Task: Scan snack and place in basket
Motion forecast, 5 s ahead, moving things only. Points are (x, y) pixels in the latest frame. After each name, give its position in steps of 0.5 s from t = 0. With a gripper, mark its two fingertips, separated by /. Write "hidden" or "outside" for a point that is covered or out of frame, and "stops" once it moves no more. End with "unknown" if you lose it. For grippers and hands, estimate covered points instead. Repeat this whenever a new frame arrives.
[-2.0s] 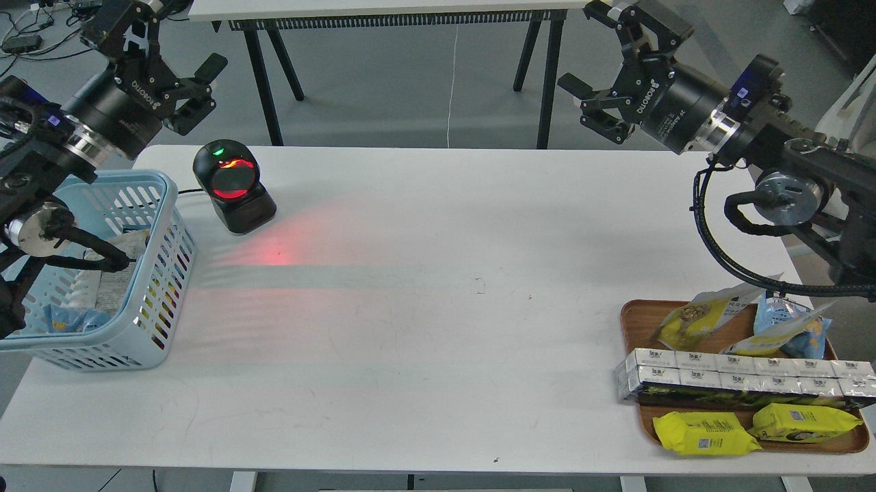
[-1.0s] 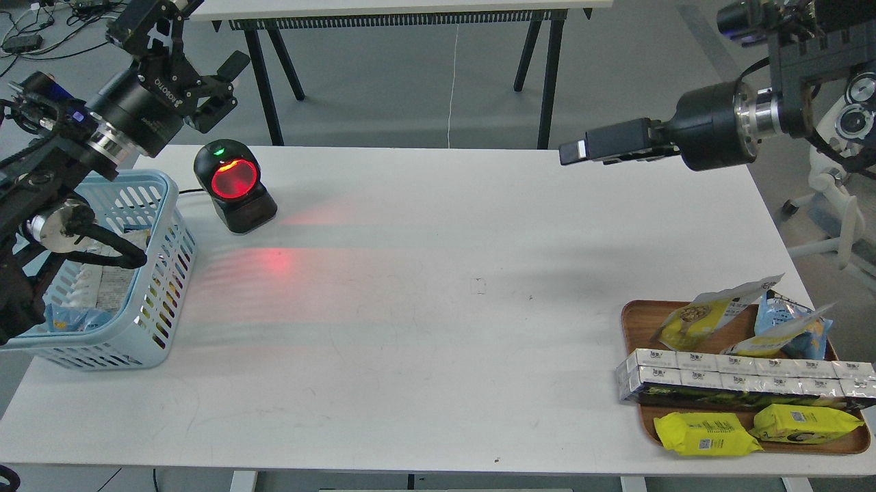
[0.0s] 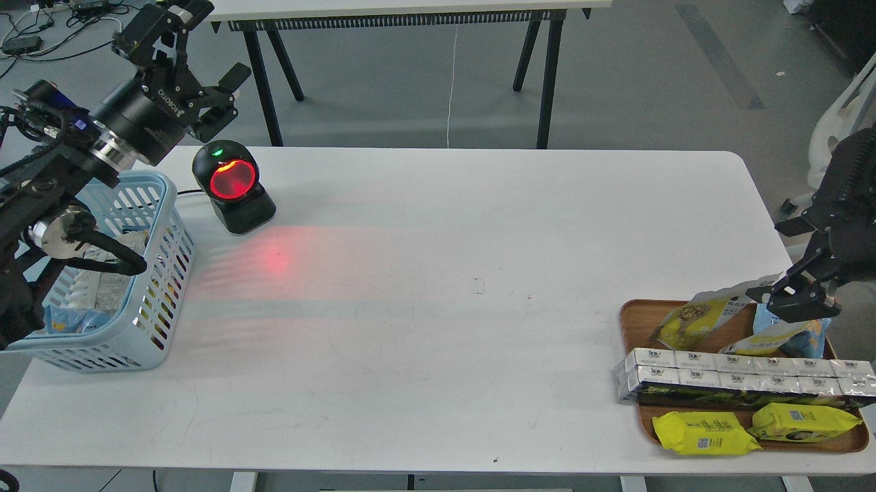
yellow and white snack pouch: (708, 314) (708, 314) (707, 318) (671, 292) (626, 256) (530, 233) (434, 275) (393, 294) stops
robot's left gripper: (217, 15)/(248, 73) (215, 17)/(245, 75) (210, 15)/(241, 74) (211, 15)/(242, 74) (210, 14)/(241, 73) (208, 10)/(239, 69) (203, 13)/(234, 72) (204, 14)/(235, 73) outside/(204, 38) outside (466, 37)/(423, 15)
robot's right gripper: (760, 290)/(787, 228) (740, 300)/(761, 241) (706, 304)/(710, 294) (702, 283)/(702, 283) (692, 256)/(692, 256) (547, 211)/(547, 211) (390, 267)/(390, 267) (388, 307)/(390, 245) (341, 183)/(376, 137) outside outside/(651, 1)

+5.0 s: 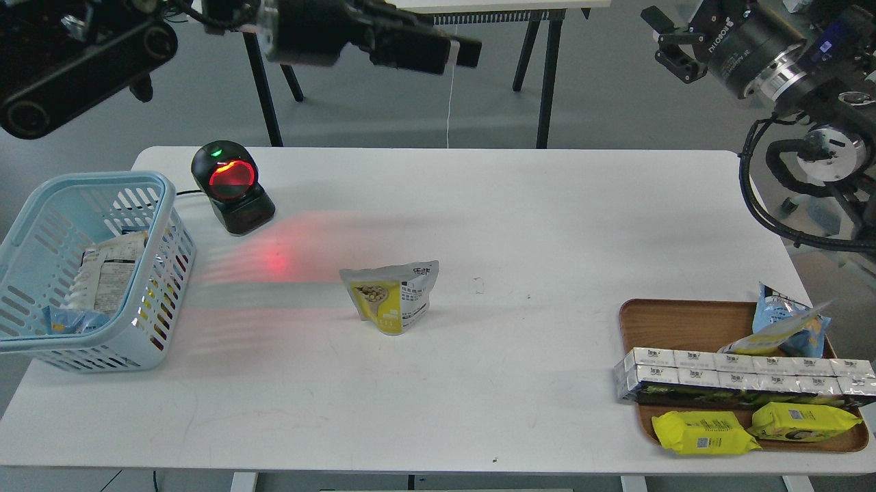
yellow and white snack pouch: (393, 294) (393, 294) (396, 294) (400, 288) (374, 242) (288, 181) (186, 164) (64, 145) (86, 212) (109, 227) (119, 235)
robot's left gripper: (462, 19)/(418, 1) (411, 245)/(390, 197) (382, 286)/(370, 258) (374, 272)/(374, 272) (354, 238)/(354, 238) (272, 178)/(272, 178) (139, 92)/(139, 92) outside (50, 214)/(50, 214) (87, 228)/(58, 205) (208, 65)/(165, 59)
robot's right gripper: outside/(649, 1) outside/(664, 43) outside/(665, 42) outside/(664, 53) outside/(665, 54) outside/(668, 48) outside/(662, 49) outside/(659, 46) outside/(653, 45) outside/(655, 45) outside/(641, 25)

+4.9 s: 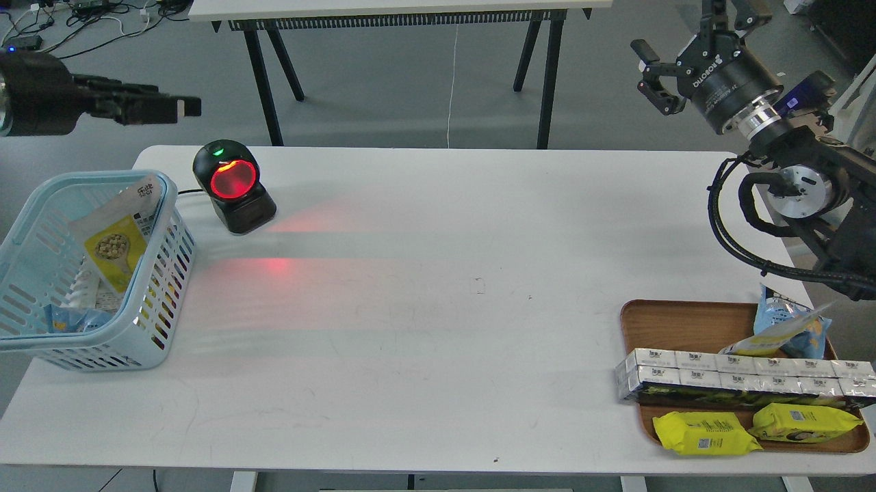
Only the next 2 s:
robot's left gripper: (193, 102)/(147, 87) outside outside/(258, 1) (244, 10)/(260, 67) unknown
robot's right gripper: outside/(641, 32) outside/(633, 3) outside/(653, 52) outside/(672, 18) unknown

